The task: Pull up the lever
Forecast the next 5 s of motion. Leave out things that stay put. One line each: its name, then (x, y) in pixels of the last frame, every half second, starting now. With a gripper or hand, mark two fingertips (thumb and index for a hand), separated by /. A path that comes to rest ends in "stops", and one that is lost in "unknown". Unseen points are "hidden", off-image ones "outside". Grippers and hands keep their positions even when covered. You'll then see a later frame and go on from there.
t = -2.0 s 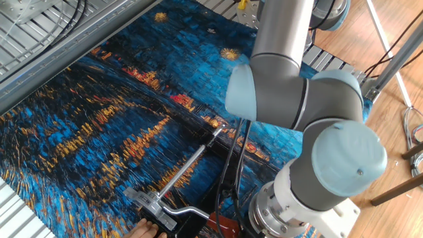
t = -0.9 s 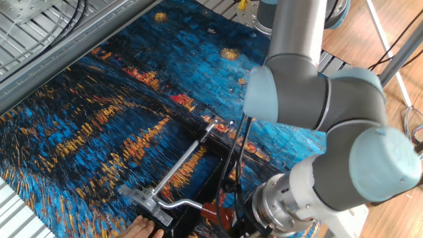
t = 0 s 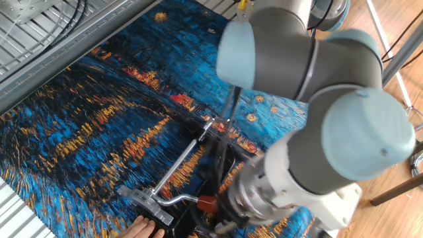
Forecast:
gripper: (218, 215)/(215, 219) (219, 211)/(217, 215) (242, 223)/(241, 224) (261, 231)/(260, 232) (248, 229)/(245, 232) (239, 223)/(235, 229) (235, 212)/(231, 218) (237, 208)/(233, 214) (233, 212)/(230, 217) (231, 212)/(228, 217) (226, 204)/(223, 209)

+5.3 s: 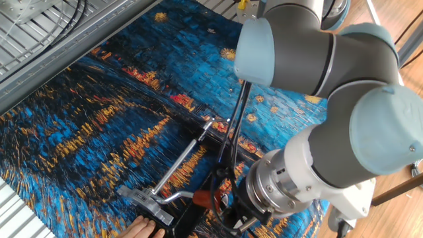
metal lever with red-brown handle: (195, 198) (192, 194) (186, 189) (176, 179) (165, 170) (154, 161) stops
human hand: (118, 237)/(141, 216) (118, 237)/(141, 216) (118, 237)/(141, 216) (118, 237)/(141, 216) (118, 237)/(142, 216) (119, 237)/(143, 217) (124, 229)/(142, 209) (156, 205)/(147, 175) (145, 211)/(142, 189) (137, 214)/(139, 198) outside
gripper: (225, 205)/(223, 211) (219, 201)/(216, 206) (210, 194)/(207, 199) (196, 183)/(193, 189) (185, 166)/(181, 171) (174, 157)/(171, 162) (176, 165)/(171, 170) (178, 175)/(174, 180) (176, 182)/(169, 192) (182, 184)/(170, 201) (188, 175)/(182, 183)

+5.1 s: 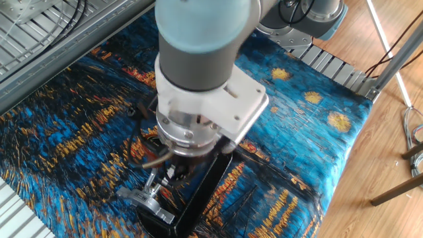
metal lever with red-brown handle: (152, 161) (152, 161) (152, 161) (152, 160) (151, 159) (149, 159) (149, 158) (148, 158) (143, 154) (136, 151) (125, 147)
human hand: outside outside (114, 235)/(139, 214) (111, 236)/(144, 216) (96, 236)/(145, 216) (91, 236)/(145, 216) stops
gripper: (188, 173)/(185, 178) (188, 176)/(184, 180) (181, 180)/(179, 183) (174, 169)/(173, 171) (170, 162)/(170, 163) (162, 162)/(161, 163) (169, 158)/(168, 159) (173, 162)/(172, 163) (163, 161)/(163, 161) (147, 153)/(146, 154) (129, 147)/(128, 147)

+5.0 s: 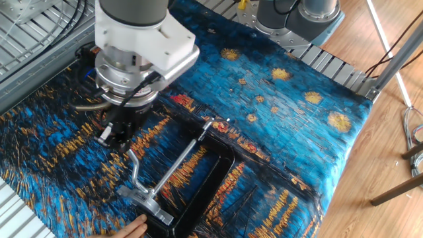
gripper: (127, 146)/(126, 147) (113, 145)/(113, 145) (112, 144)/(111, 145) (125, 148)/(123, 149) (129, 142)/(128, 143) (125, 138)/(124, 139) (114, 140)/(113, 141) (111, 142)/(110, 143) (126, 143)/(125, 145) (134, 139)/(131, 141) (125, 134)/(122, 136)

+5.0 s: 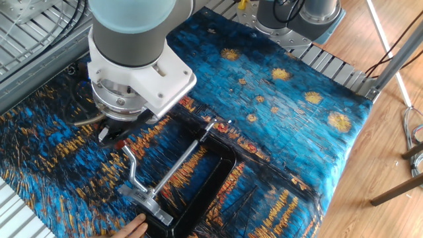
gripper: (125, 134)/(123, 136) (119, 133)/(116, 136) (114, 133)/(112, 136) (113, 134)/(111, 136) (113, 135)/(110, 137) (111, 136)/(108, 138) (118, 137)/(115, 140) (140, 139)/(140, 140) (158, 141)/(157, 141) (159, 145)/(158, 145) (151, 146)/(151, 145)

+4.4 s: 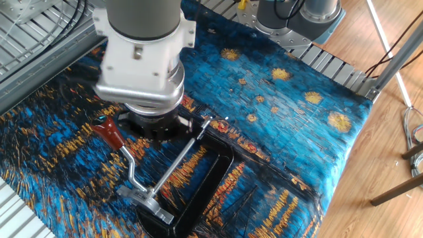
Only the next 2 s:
gripper: (159, 143)/(158, 143) (155, 146)/(154, 146) (146, 145)/(145, 144) (149, 140)/(149, 140) (152, 135)/(151, 134)

